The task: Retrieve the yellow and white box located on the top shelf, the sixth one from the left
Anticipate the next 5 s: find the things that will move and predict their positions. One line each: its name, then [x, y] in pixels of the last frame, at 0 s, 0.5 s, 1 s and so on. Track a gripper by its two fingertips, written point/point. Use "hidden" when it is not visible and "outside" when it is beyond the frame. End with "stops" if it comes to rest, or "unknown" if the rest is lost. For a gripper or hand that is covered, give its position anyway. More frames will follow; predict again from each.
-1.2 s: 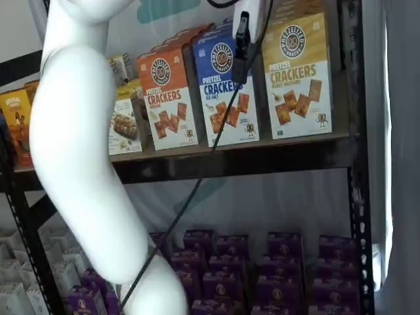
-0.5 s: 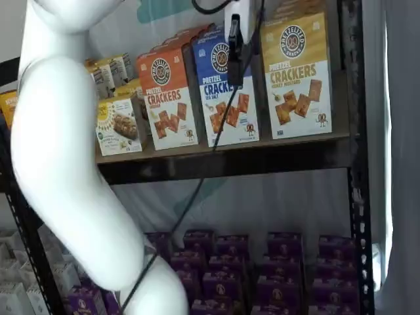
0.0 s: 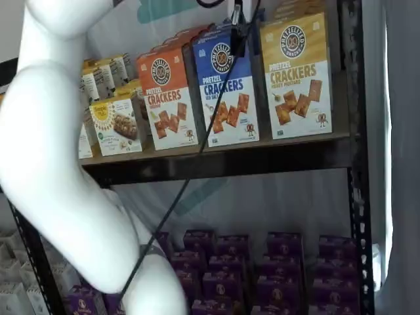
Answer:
robot gripper: [237, 56]/[241, 48] [256, 45]/[258, 39] [268, 43]/[269, 37] [274, 45]/[275, 38] [279, 47]/[279, 40] [284, 49]/[284, 42] [284, 51]/[284, 44] [284, 53]/[284, 45] stops

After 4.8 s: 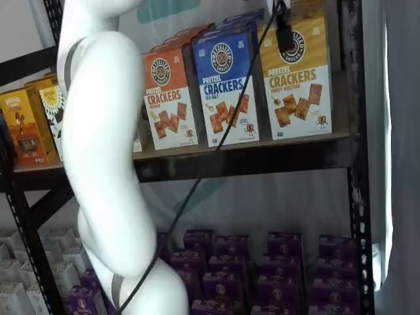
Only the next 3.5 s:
yellow and white pretzel crackers box: [297, 81] [297, 80] [296, 78] [294, 77] [286, 86] [268, 102] [243, 113] [228, 120]
robot gripper: [286, 51]/[287, 47] [286, 50]/[287, 47] [286, 47]/[287, 45] [284, 45]/[285, 43] [275, 53]/[277, 50] [257, 69]/[260, 65] [231, 80]/[236, 76] [215, 87]/[221, 82]

